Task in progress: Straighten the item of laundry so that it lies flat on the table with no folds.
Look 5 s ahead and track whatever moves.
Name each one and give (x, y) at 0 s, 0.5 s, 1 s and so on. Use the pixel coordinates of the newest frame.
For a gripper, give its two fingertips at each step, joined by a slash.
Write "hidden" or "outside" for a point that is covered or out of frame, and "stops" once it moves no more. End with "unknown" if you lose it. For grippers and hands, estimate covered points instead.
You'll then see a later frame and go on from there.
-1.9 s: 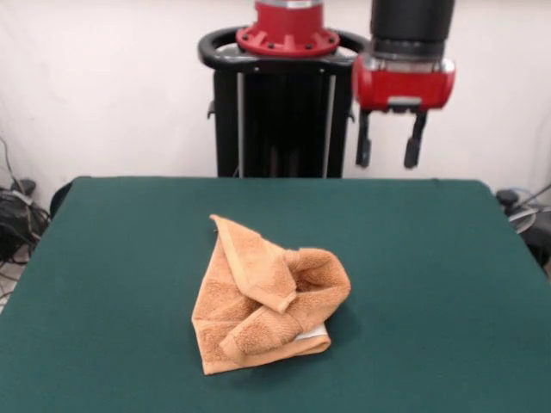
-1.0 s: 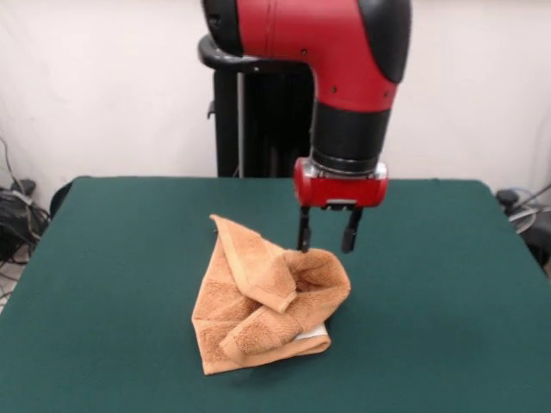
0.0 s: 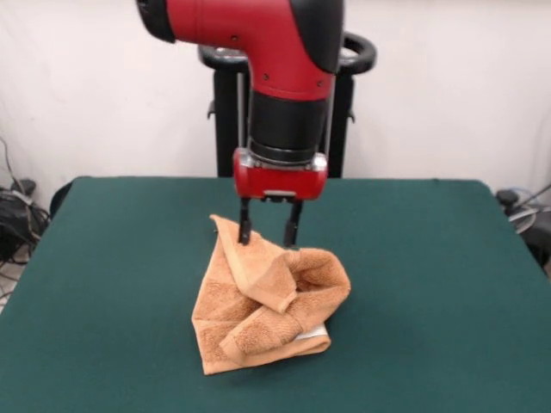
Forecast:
orange towel: (263, 299) (263, 299) (263, 299) (263, 299) (263, 299) (263, 299) (263, 299) (263, 299) (263, 298) (277, 267) (314, 237)
gripper: (286, 242)/(255, 241) (265, 230)/(237, 230) (292, 239)/(267, 243) (310, 242)/(288, 246) (291, 229)/(269, 231) (275, 220)/(252, 220) (270, 232)/(248, 233) (264, 238)/(257, 239) (260, 231)/(260, 231) (290, 185)/(290, 185) (350, 163)/(350, 163)

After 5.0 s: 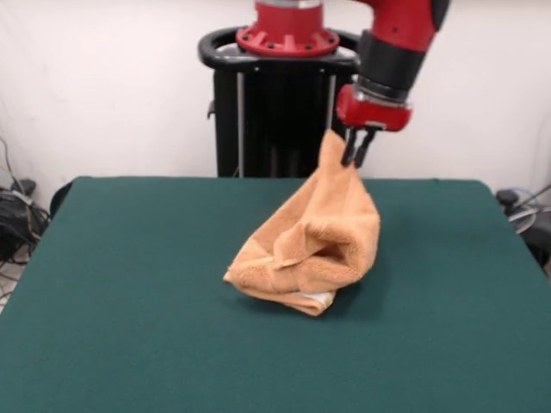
orange towel: (314, 237) (315, 229) (274, 228) (210, 221) (169, 211) (166, 213) (240, 227) (360, 157) (436, 114) (422, 167) (355, 231)
gripper: (350, 163)/(350, 163) (336, 147)/(336, 147) (244, 144)/(244, 144) (175, 133)/(175, 133) (160, 87)/(160, 87) (151, 94)/(151, 94) (257, 113)/(257, 113) (375, 52)/(375, 52) (455, 14)/(455, 14) (419, 81)/(419, 81) (318, 147)/(318, 147)

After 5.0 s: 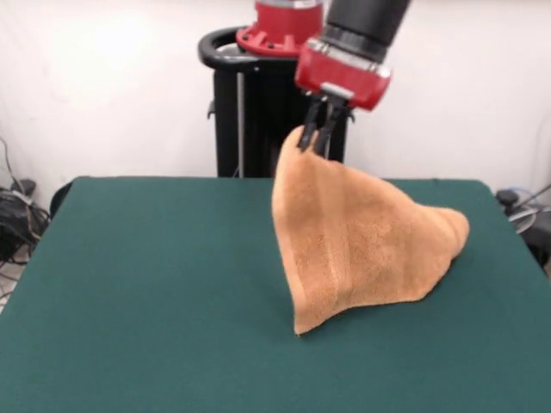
orange towel: (355, 231) (331, 242) (305, 253) (298, 258) (301, 262) (301, 268) stops
gripper: (318, 147)/(318, 147) (255, 172)/(255, 172) (211, 199)/(211, 199) (202, 211)/(202, 211) (220, 216)/(194, 211) (244, 196)/(215, 188) (274, 210)/(244, 203) (325, 276)/(296, 272) (341, 329)/(313, 327) (335, 340)/(307, 338) (333, 341)/(305, 337)

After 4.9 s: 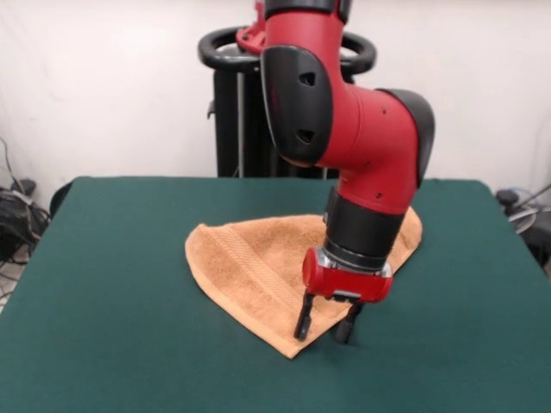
orange towel: (301, 269) (301, 269) (301, 269) (301, 269) (301, 269) (301, 269) (301, 269) (305, 269) (308, 270) (314, 270) (324, 273)
gripper: (333, 341)/(306, 338) (331, 340)/(303, 335) (331, 341)/(302, 335) (310, 329)/(281, 323) (272, 325)/(243, 319) (272, 328)/(243, 322) (276, 324)/(247, 318) (295, 320)/(266, 316) (299, 324)/(282, 322) (306, 324)/(306, 324) (315, 326)/(315, 326)

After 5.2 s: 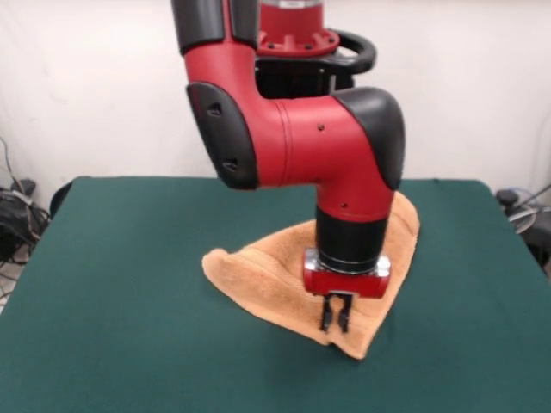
orange towel: (329, 275) (366, 277) (422, 270) (460, 272) stops
gripper: (344, 330)/(344, 330) (428, 325)/(428, 325) (517, 305)/(517, 305) outside outside/(542, 316) (540, 311)/(505, 310) (523, 301)/(490, 301) (484, 256)/(453, 254) (440, 231)/(412, 229) (406, 217)/(382, 216) (388, 193)/(366, 192)

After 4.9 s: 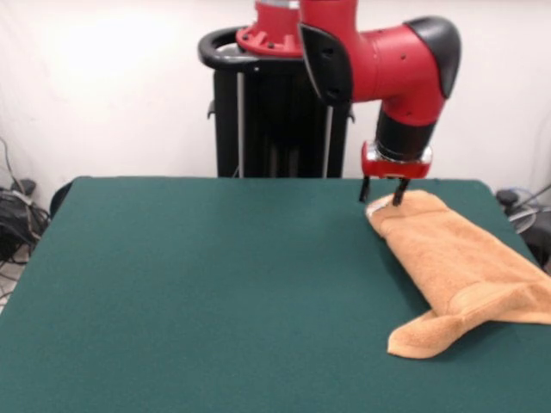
gripper: (392, 200)/(369, 199) (387, 195)/(366, 195) (388, 194)/(367, 194) (401, 197)/(379, 196) (421, 195)/(397, 195) (421, 196)/(397, 195) (424, 196)/(399, 195) (444, 218)/(417, 215) (495, 253)/(465, 249) (491, 247)/(460, 241) (482, 231)/(450, 224)

